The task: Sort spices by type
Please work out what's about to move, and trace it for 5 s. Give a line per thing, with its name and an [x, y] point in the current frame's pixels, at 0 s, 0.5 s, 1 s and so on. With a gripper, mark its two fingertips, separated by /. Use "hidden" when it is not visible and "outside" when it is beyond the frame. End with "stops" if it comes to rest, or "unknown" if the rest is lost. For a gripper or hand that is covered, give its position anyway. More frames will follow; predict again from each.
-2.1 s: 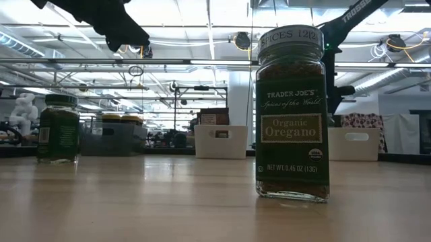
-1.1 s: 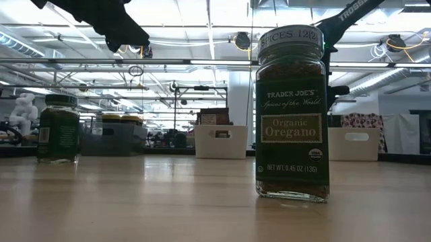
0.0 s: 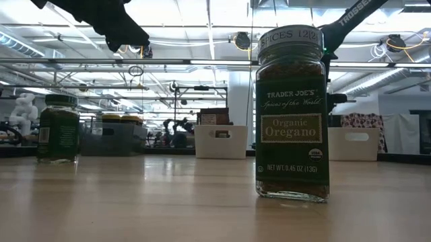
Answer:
robot's left gripper: [149, 44]/[148, 38] [149, 43]/[148, 38] [148, 40]/[146, 35] [152, 31]/[151, 23] [144, 1]/outside [103, 2]/outside [104, 19]/[95, 9] [106, 24]/[98, 15] [108, 21]/[99, 12] stops
robot's right gripper: [307, 130]/[321, 131] [302, 115]/[316, 117] [258, 66]/[268, 77] [233, 7]/[237, 32] outside outside outside outside/[244, 23] [265, 3]/[255, 51] [288, 19]/[264, 64] [284, 66]/[263, 92]

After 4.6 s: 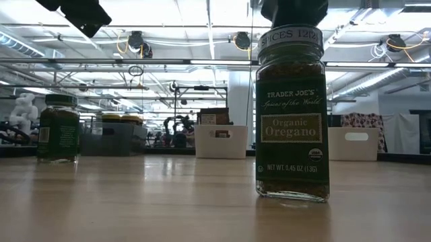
oregano jar with white lid band: [292, 114] [292, 114] [290, 111] [281, 96] [272, 72] [263, 42] [298, 57] [317, 69] [329, 81] [332, 89] [334, 101]
robot's left gripper: [109, 22]/[100, 13] [110, 22]/[101, 13] [110, 22]/[101, 13] [110, 22]/[101, 13] [110, 22]/[101, 13] outside outside [151, 14]/[151, 9] [148, 25]/[149, 21] [133, 29]/[134, 25] [133, 31]/[134, 27]
robot's right gripper: [286, 40]/[264, 75] [281, 67]/[261, 92] [273, 75]/[261, 93] [271, 77]/[263, 92] [238, 12]/[241, 36] [257, 23]/[266, 35] [292, 49]/[303, 53] [313, 57]/[324, 59] [328, 77]/[338, 77] [327, 83]/[339, 83] [325, 92]/[337, 91]

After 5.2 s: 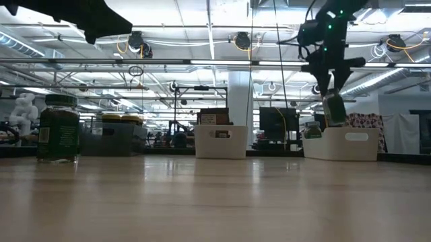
oregano jar with white lid band: [334, 108] [331, 128] [329, 138] stops
robot's right gripper: [327, 101]/[338, 99] [324, 119]/[335, 118] [323, 130]/[334, 129] [320, 131]/[331, 131] [320, 132]/[334, 132] [314, 116]/[327, 117] [305, 110]/[318, 112] [327, 131]/[328, 132] [332, 143]/[332, 143] [331, 138]/[331, 138] [331, 138]/[331, 138]

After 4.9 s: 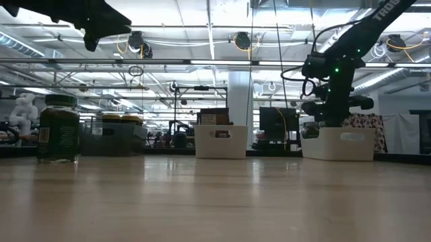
robot's left gripper: [132, 32]/[132, 25] [130, 32]/[129, 24] [98, 69]/[96, 62] [66, 62]/[58, 52] [52, 49]/[41, 36] [71, 70]/[58, 58] [74, 85]/[49, 66] [79, 104]/[57, 94] [75, 119]/[53, 114] [71, 127]/[50, 125] [70, 127]/[50, 124]
robot's right gripper: [333, 137]/[333, 137] [319, 125]/[319, 125] [261, 54]/[261, 54] [216, 44]/[217, 45] [197, 28]/[200, 35] [196, 27]/[200, 35] [197, 30]/[202, 38] [198, 33]/[203, 40] [202, 42]/[207, 49] stops

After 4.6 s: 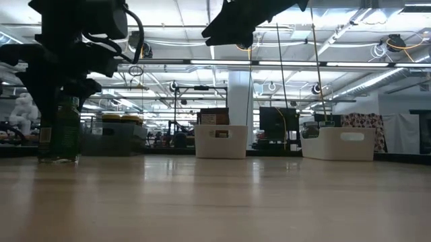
spice jar with green lid: [59, 129] [67, 124] [76, 119] [89, 115] [113, 121] [117, 120] [93, 124] [79, 119] [81, 121] [85, 120] [95, 122]
robot's left gripper: [70, 127]/[51, 125] [73, 123]/[54, 119] [82, 115]/[63, 111] [95, 114]/[78, 111] [122, 119]/[105, 117] [128, 116]/[111, 113] [104, 122]/[84, 118] [89, 118]/[68, 113] [91, 119]/[71, 115] [97, 114]/[77, 110] [111, 121]/[89, 118]
robot's right gripper: [202, 42]/[207, 49] [202, 42]/[207, 49] [202, 42]/[207, 49] [206, 46]/[210, 54] [238, 74]/[243, 82] [255, 81]/[260, 87] [233, 66]/[239, 72] [224, 60]/[231, 67] [228, 62]/[234, 69] [227, 59]/[234, 68] [228, 58]/[235, 67]

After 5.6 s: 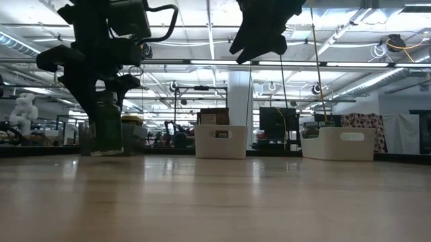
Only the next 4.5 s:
robot's left gripper: [116, 121]/[94, 119] [113, 122]/[90, 120] [113, 122]/[91, 120] [120, 124]/[96, 120] [116, 128]/[91, 121] [113, 125]/[86, 116] [113, 114]/[75, 98] [97, 89]/[71, 73] [85, 83]/[65, 70] [78, 88]/[62, 75]
robot's right gripper: [230, 60]/[237, 68] [230, 62]/[237, 69] [230, 62]/[237, 69] [230, 62]/[237, 69] [227, 59]/[234, 67] [227, 59]/[234, 66] [223, 54]/[229, 62] [191, 28]/[197, 36] [119, 43]/[131, 59] [89, 71]/[100, 86]

